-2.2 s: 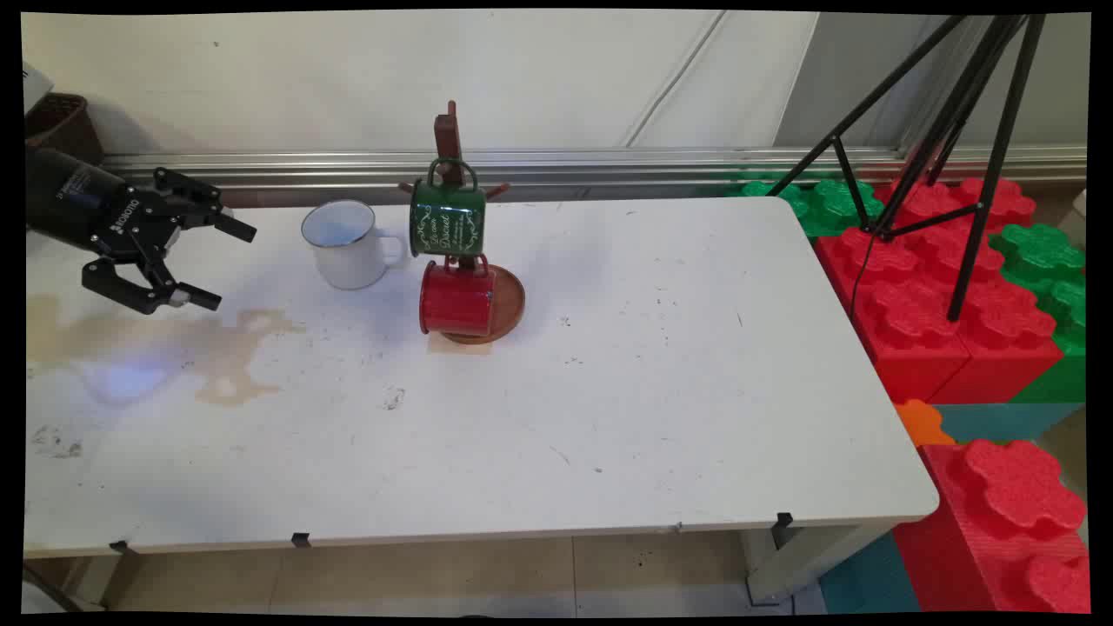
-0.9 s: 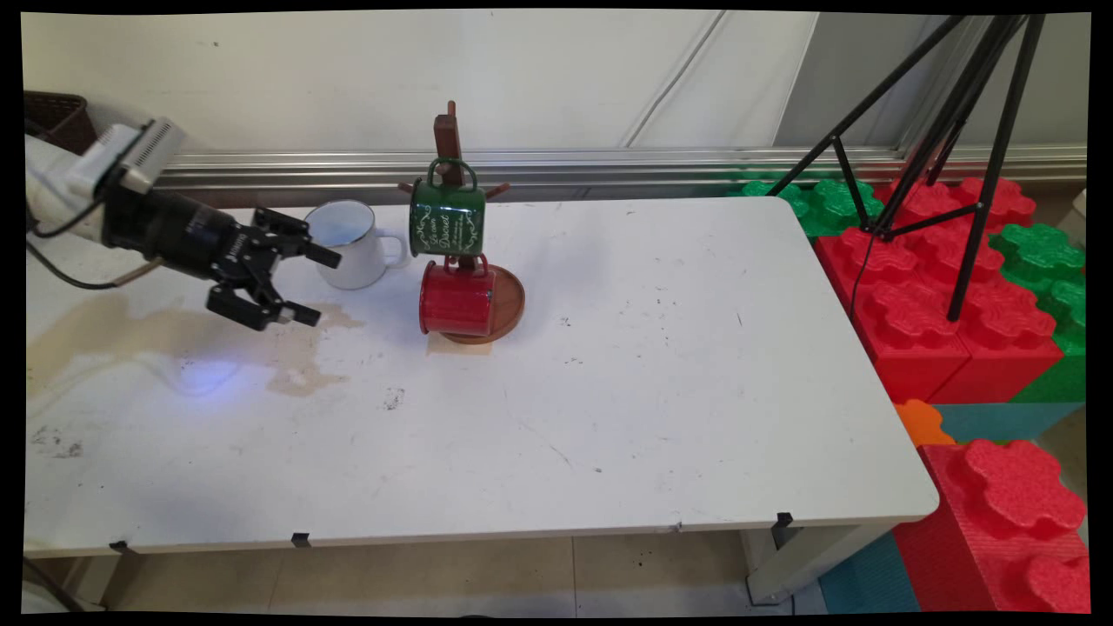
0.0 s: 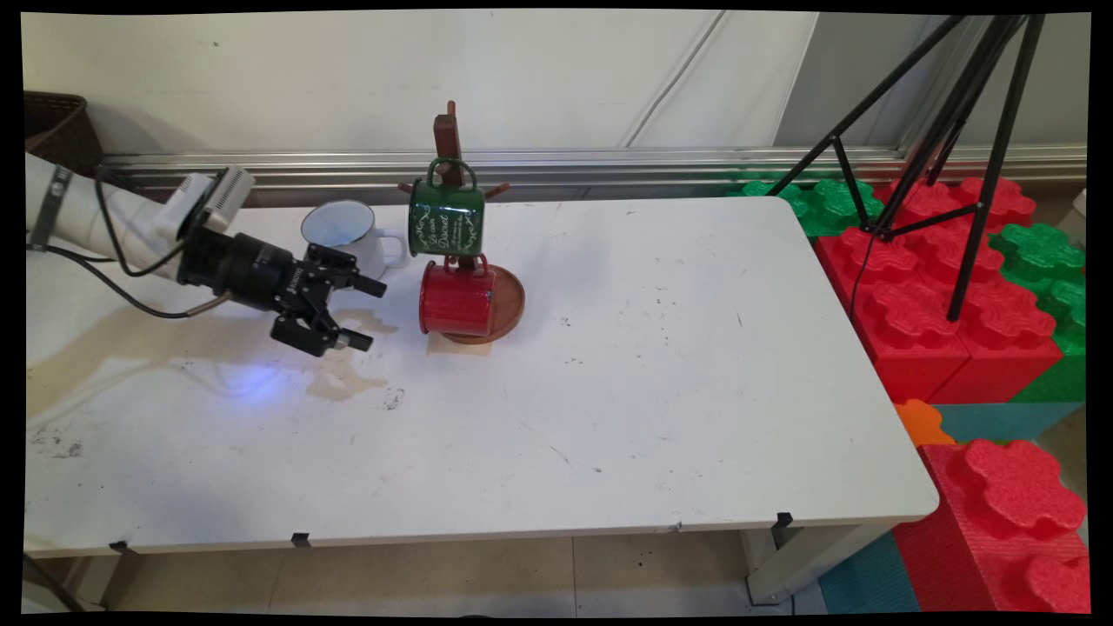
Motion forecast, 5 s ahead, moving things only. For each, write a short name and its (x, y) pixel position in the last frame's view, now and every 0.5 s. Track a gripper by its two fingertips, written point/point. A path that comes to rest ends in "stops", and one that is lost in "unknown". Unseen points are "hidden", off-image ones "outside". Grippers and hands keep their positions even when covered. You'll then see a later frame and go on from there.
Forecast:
red mug: (457, 299) (457, 299) (457, 299) (457, 299) (457, 299) (457, 299) (457, 297) (456, 296) (451, 299) (439, 310) (413, 321)
robot gripper: (384, 290)/(370, 344) (410, 292)/(400, 341) (435, 292)/(430, 337) (443, 293)/(438, 339) (451, 294)/(447, 341) (461, 306)/(459, 333) (465, 317)/(465, 325) (463, 317)/(463, 326) (457, 323)/(457, 331) (444, 336)/(443, 345) (416, 348)/(414, 357)

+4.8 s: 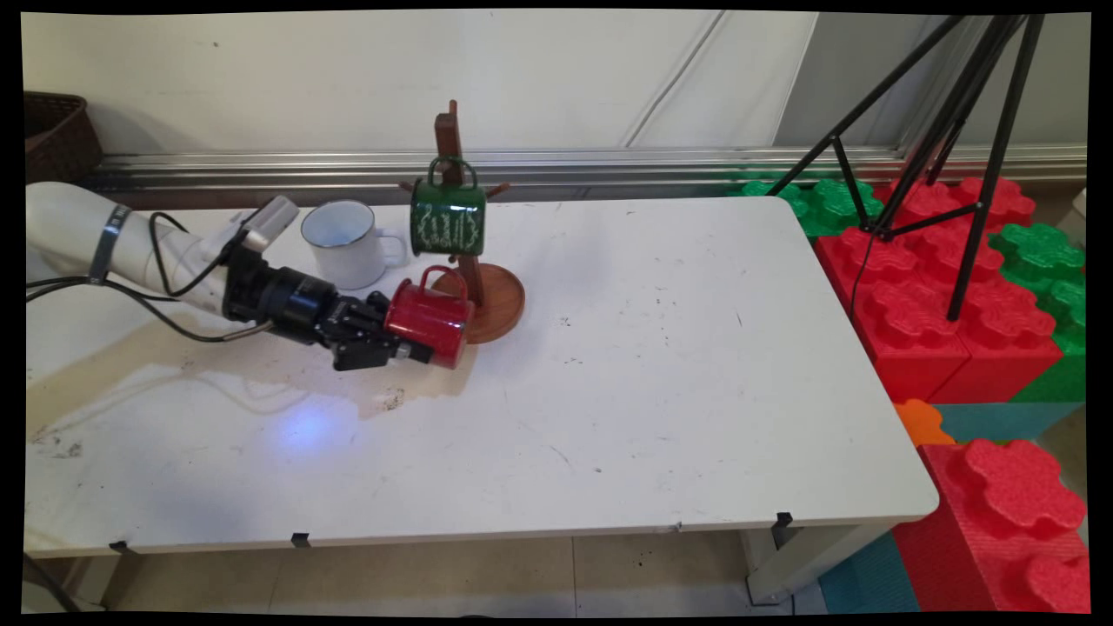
red mug: (430, 320) (389, 323) (353, 319) (319, 312) (292, 312) (269, 317) (257, 322) (256, 323) (254, 328) (252, 329) (245, 344)
robot gripper: (433, 346)/(431, 355) (391, 351)/(388, 360) (354, 349)/(350, 358) (318, 343)/(315, 352) (289, 344)/(285, 352) (263, 348)/(258, 357) (250, 351)/(245, 360) (249, 351)/(244, 360) (246, 356)/(241, 364) (245, 356)/(240, 365) (239, 337)/(226, 383)

